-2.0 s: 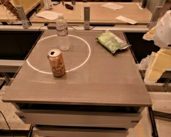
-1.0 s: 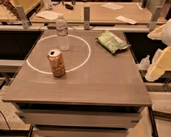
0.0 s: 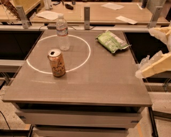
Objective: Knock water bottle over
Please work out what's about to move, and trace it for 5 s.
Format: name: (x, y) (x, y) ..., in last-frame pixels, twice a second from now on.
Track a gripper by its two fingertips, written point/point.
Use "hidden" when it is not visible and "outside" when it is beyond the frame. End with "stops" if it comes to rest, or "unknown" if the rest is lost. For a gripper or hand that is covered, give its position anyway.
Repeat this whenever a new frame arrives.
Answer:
robot gripper: (137, 75)/(150, 31) (134, 74)/(149, 31) (126, 71)/(143, 30) (117, 67)/(135, 28) (108, 62)/(124, 25) (101, 58)/(114, 24) (90, 54)/(102, 24) (87, 53)/(100, 23) (81, 49)/(94, 21) (75, 47)/(87, 23) (71, 46)/(80, 25)

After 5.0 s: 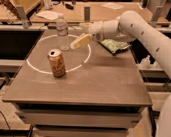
clear plastic water bottle: (63, 33) (63, 33) (63, 33) (63, 33) (63, 33) (61, 33) (57, 34) (61, 28) (70, 23) (80, 23) (94, 33)
robot gripper: (71, 46)/(80, 25) (69, 45)/(79, 25) (67, 44)/(77, 26) (64, 43)/(75, 26) (58, 43)/(71, 25) (52, 41)/(64, 24) (48, 36)/(55, 27) (53, 31)/(59, 21) (63, 28)/(67, 15) (76, 30)/(76, 16) (92, 42)/(86, 29)

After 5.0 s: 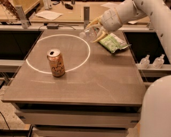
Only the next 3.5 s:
clear plastic water bottle: (94, 33) (95, 42) (94, 49) (92, 55) (91, 61) (90, 62) stops
robot gripper: (92, 42)/(86, 29) (97, 51)/(86, 41) (97, 59)/(84, 49) (96, 65)/(83, 56) (95, 71)/(81, 64) (94, 72)/(80, 65) (95, 71)/(78, 63) (102, 69)/(74, 59)

